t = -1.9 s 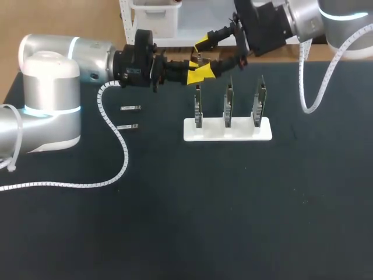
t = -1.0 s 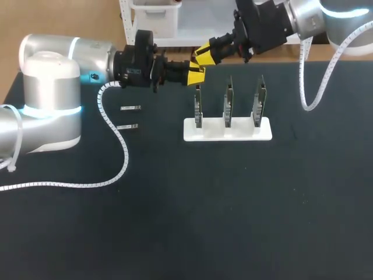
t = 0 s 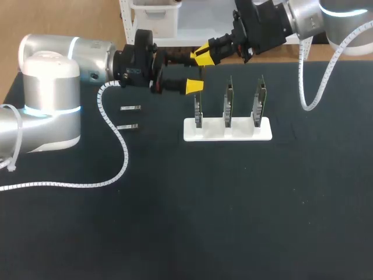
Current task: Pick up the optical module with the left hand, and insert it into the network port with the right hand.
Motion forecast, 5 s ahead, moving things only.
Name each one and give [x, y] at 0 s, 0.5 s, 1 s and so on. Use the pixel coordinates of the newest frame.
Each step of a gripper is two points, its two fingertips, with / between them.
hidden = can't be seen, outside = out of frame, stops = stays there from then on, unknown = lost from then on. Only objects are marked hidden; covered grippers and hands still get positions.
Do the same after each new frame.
silver optical module: [200, 68] [200, 68] [200, 68] [200, 68] [198, 70] [197, 72] [196, 75] [197, 72] [198, 77] stops
robot's left gripper: [204, 63]/[203, 83] [196, 52]/[197, 71] [177, 52]/[177, 72] [171, 56]/[169, 77] stops
robot's right gripper: [197, 60]/[197, 56] [197, 60]/[197, 56] [197, 60]/[197, 56] [197, 60]/[197, 56] [194, 65]/[194, 61] [191, 67]/[191, 63] [192, 67]/[192, 64] [196, 62]/[195, 58] [194, 69]/[194, 66] stops

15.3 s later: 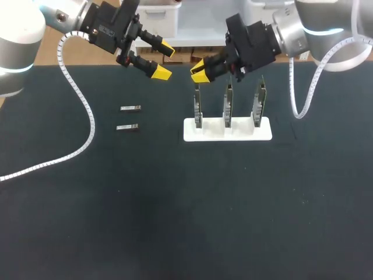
silver optical module: [197, 85] [197, 90] [198, 92] stops
robot's right gripper: [193, 77]/[193, 73] [193, 78]/[192, 68] [192, 76]/[191, 60] [191, 68]/[191, 68] [193, 78]/[193, 78] [193, 80]/[193, 80] [194, 74]/[194, 70] [219, 74]/[215, 54] [244, 76]/[239, 53] [252, 80]/[246, 58] [255, 80]/[249, 58]

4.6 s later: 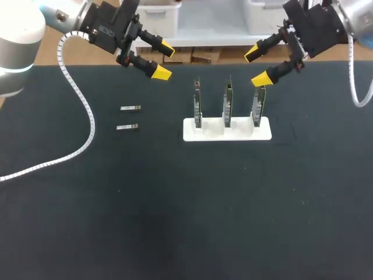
robot's left gripper: [172, 54]/[169, 74] [171, 56]/[168, 76] [147, 84]/[144, 102] [139, 112]/[139, 129] [132, 100]/[134, 120] [122, 109]/[126, 131] [123, 115]/[123, 136] [123, 118]/[124, 138] [123, 117]/[126, 138] [126, 110]/[128, 134] [124, 118]/[127, 141]

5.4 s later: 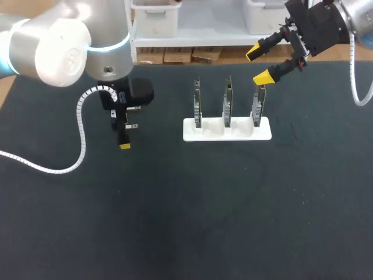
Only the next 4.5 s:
silver optical module: [127, 127] [127, 127] [127, 127] [127, 127] [127, 127] [127, 127] [128, 126] [131, 116] [137, 94] [139, 86]
robot's left gripper: [123, 123]/[125, 146] [121, 119]/[124, 142] [121, 122]/[124, 144] [119, 119]/[122, 141] [121, 119]/[123, 140] [121, 120]/[123, 137] [121, 129]/[121, 132] [128, 119]/[128, 122] [131, 97]/[131, 100] [136, 91]/[135, 94]

